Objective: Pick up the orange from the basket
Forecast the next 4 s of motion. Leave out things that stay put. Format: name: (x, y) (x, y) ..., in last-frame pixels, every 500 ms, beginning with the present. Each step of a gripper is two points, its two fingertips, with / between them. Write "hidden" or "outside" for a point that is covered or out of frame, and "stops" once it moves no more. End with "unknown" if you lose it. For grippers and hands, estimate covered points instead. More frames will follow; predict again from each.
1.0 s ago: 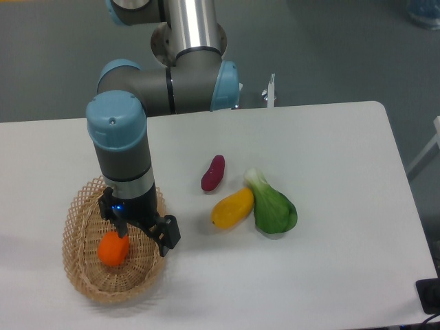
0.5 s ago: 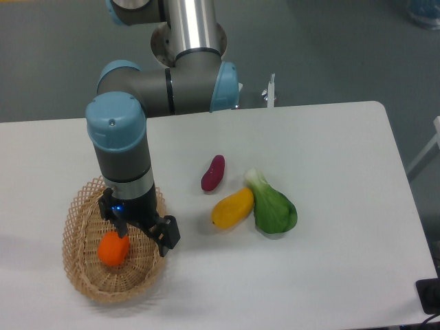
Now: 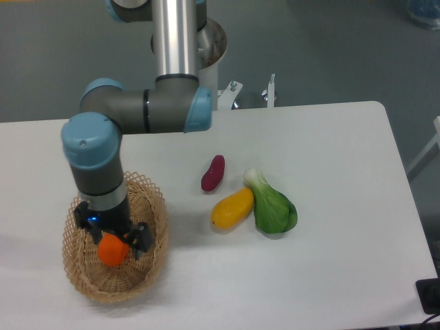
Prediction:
orange: (113, 249) (113, 250) (113, 250) (113, 251) (113, 251) (159, 245) (211, 239) (238, 235) (250, 233)
gripper: (142, 258)/(104, 244) (123, 247)/(88, 234) (125, 253)/(91, 239) (120, 254)/(97, 244) (121, 253)/(103, 245) (126, 251)/(110, 243) (199, 240)/(182, 230) (259, 235)/(240, 225) (259, 235)/(240, 225)

